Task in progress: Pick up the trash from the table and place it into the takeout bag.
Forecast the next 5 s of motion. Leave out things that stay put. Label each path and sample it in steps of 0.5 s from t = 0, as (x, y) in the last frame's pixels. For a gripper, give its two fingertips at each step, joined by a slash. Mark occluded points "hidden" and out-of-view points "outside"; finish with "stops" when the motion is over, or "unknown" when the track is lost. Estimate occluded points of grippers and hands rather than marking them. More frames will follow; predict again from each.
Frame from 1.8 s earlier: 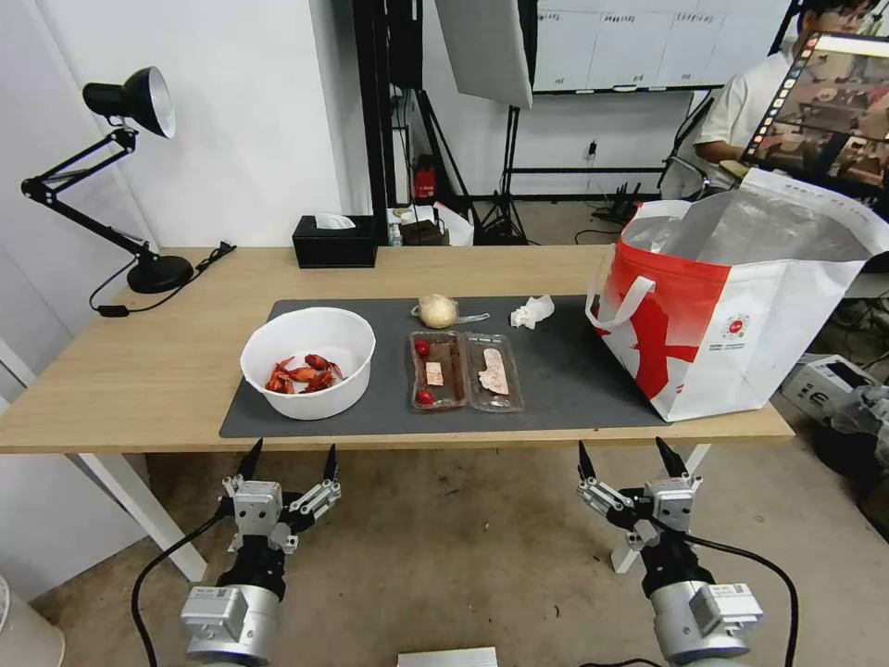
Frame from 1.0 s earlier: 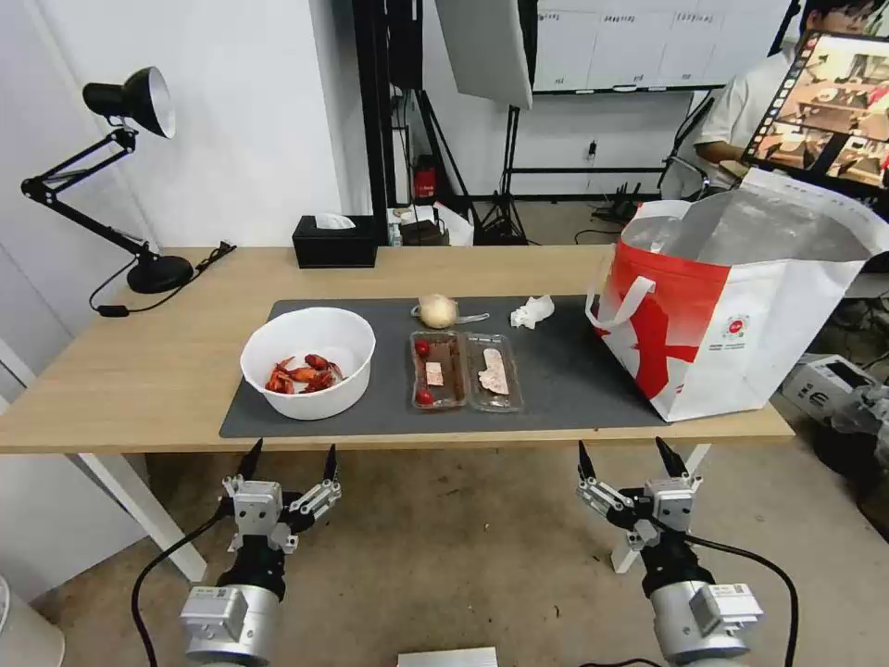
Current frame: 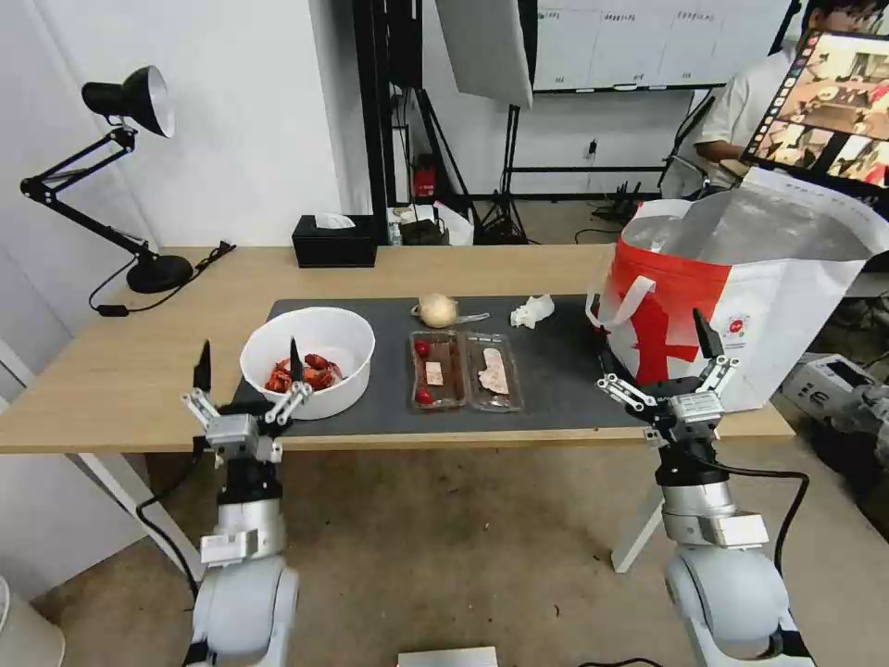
robot's left gripper: (204, 345)/(293, 340) (215, 341)/(303, 340) (216, 346)/(306, 346) (228, 367)/(316, 370) (241, 394)/(325, 400) (244, 403)/(325, 408) (247, 404)/(326, 409) stops
robot's right gripper: (695, 313)/(604, 329) (689, 318)/(600, 332) (617, 358)/(557, 347) (551, 408)/(522, 365) (532, 415)/(509, 367) (507, 413)/(491, 363) (503, 415)/(490, 363) (500, 416)/(488, 364) (500, 415)/(488, 364) (499, 412)/(487, 362) (501, 398)/(486, 350)

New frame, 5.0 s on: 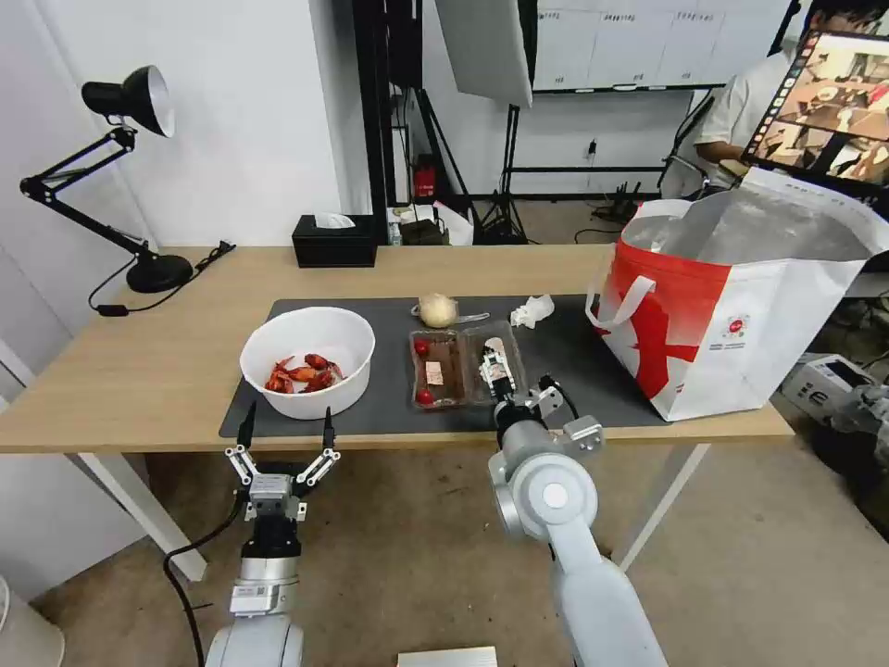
clear plastic clamshell food container: (467, 367) (449, 365) (437, 365) stops
robot's left gripper: (252, 407)/(329, 411) (249, 405)/(327, 409) (243, 404)/(321, 406) (239, 396)/(317, 398) (253, 388)/(328, 384) (270, 385)/(345, 383) (272, 386)/(344, 376) (302, 393)/(366, 377) (321, 411)/(370, 382) (350, 420)/(384, 380) (368, 417)/(395, 375)
robot's right gripper: (501, 398)/(486, 350) (487, 382)/(466, 337) (463, 388)/(437, 347) (493, 361)/(459, 324) (513, 339)/(465, 338) (489, 338)/(469, 343) (449, 359)/(448, 359) (441, 356)/(441, 356) (441, 358)/(441, 358) (436, 357)/(435, 357) (434, 366)/(434, 366)

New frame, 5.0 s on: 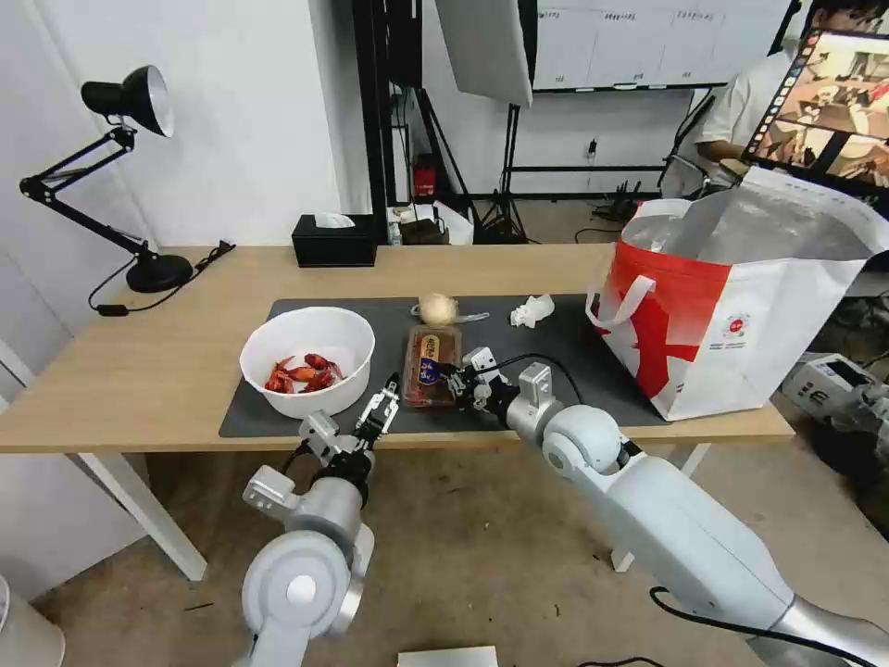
robot's left gripper: (368, 417)/(395, 375) (373, 409)/(399, 367) (375, 397)/(400, 355) (385, 393)/(408, 351) (395, 394)/(417, 350) (399, 394)/(420, 351) (405, 394)/(426, 351) (409, 392)/(430, 353) (419, 387)/(429, 371) (426, 379)/(426, 379) (423, 370)/(423, 370)
robot's right gripper: (434, 366)/(434, 366) (439, 370)/(439, 370) (440, 375)/(440, 375) (438, 373)/(437, 373) (436, 375)/(435, 375) (436, 379)/(436, 379) (436, 381)/(436, 381) (436, 381)/(436, 381) (434, 379)/(434, 380) (444, 359)/(438, 362) (509, 329)/(477, 343)

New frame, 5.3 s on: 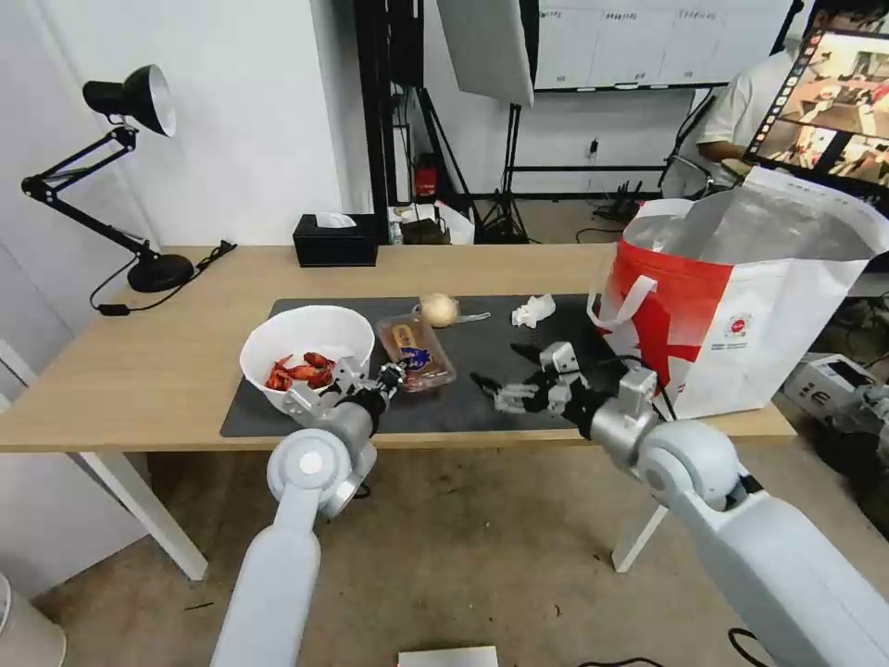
clear plastic clamshell food container: (415, 353) (418, 340) (425, 327) (444, 308) (475, 262) (537, 216) (602, 190) (644, 174) (658, 179) (663, 185) hidden
robot's left gripper: (407, 360)/(408, 360) (410, 349)/(410, 349) (415, 336)/(415, 335) (430, 319)/(431, 319) (455, 274)/(455, 274) (516, 225)/(516, 224) (595, 195)/(596, 195) (624, 181)/(624, 181) (643, 177)/(643, 177) (656, 194)/(656, 194) (659, 205)/(662, 205)
robot's right gripper: (515, 349)/(474, 378) (513, 392)/(482, 436) (573, 387)/(525, 422) (599, 410)/(543, 436) (596, 414)/(539, 440) (604, 412)/(547, 438) (609, 408)/(550, 433) (608, 405)/(548, 430) (605, 403)/(545, 427) (595, 401)/(536, 424) (597, 400)/(537, 423)

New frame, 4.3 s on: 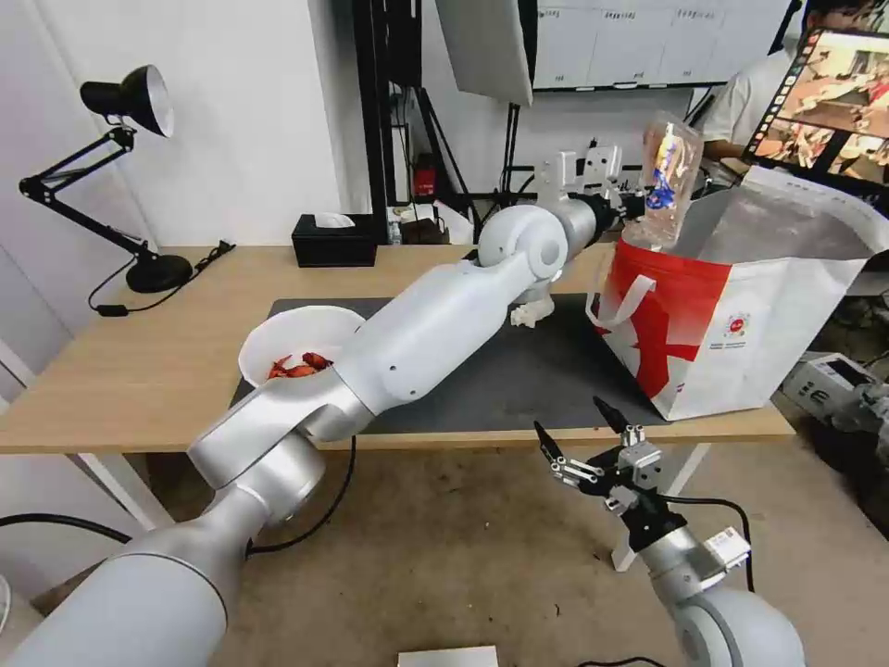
robot's left gripper: (648, 187)/(648, 187) (660, 205)/(660, 205) (650, 207)/(674, 208) (628, 195)/(691, 198) (562, 144)/(624, 158) (439, 159)/(499, 176) (309, 216)/(371, 230) (240, 297)/(304, 299) (214, 364)/(282, 357) (211, 378)/(279, 370) (220, 394)/(288, 391)
robot's right gripper: (598, 401)/(539, 424) (596, 400)/(537, 423) (597, 399)/(538, 421) (597, 396)/(538, 419) (610, 386)/(550, 407) (622, 376)/(561, 397) (638, 366)/(576, 386) (642, 367)/(579, 383) (646, 376)/(581, 389) (643, 383)/(579, 392) (634, 365)/(574, 368)

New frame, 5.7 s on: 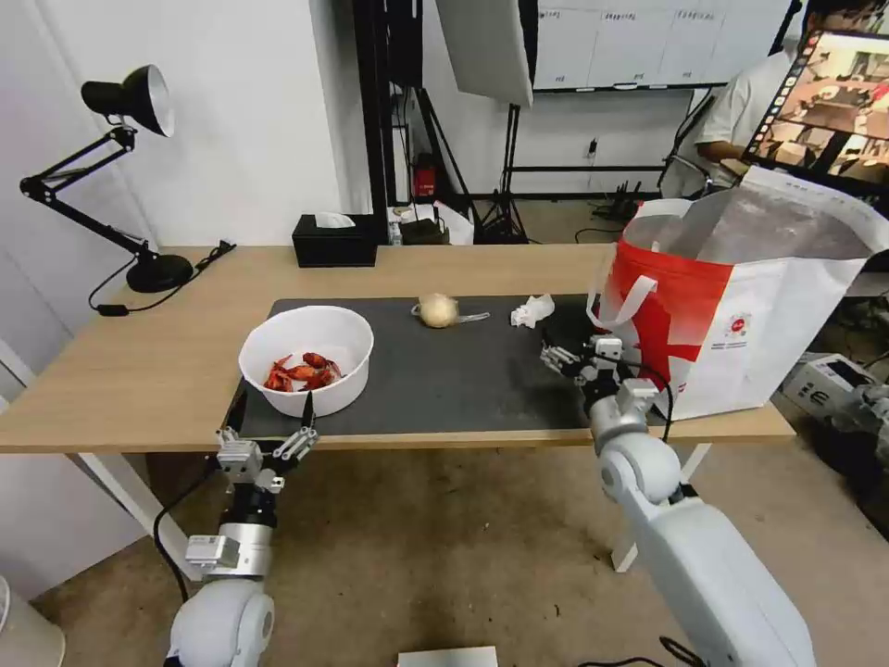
crumpled white tissue: (532, 311) (532, 311) (532, 311) (532, 311) (532, 311) (532, 311) (531, 309) (530, 309) (517, 292) (497, 261) (566, 174)
robot's right gripper: (597, 331)/(545, 330) (578, 312)/(528, 311) (571, 297)/(523, 294) (565, 300)/(519, 296) (557, 303)/(512, 300) (549, 305)/(515, 303) (537, 307)/(529, 307) (535, 312)/(535, 312) (527, 299)/(527, 299) (500, 256)/(500, 257) (546, 174)/(546, 174)

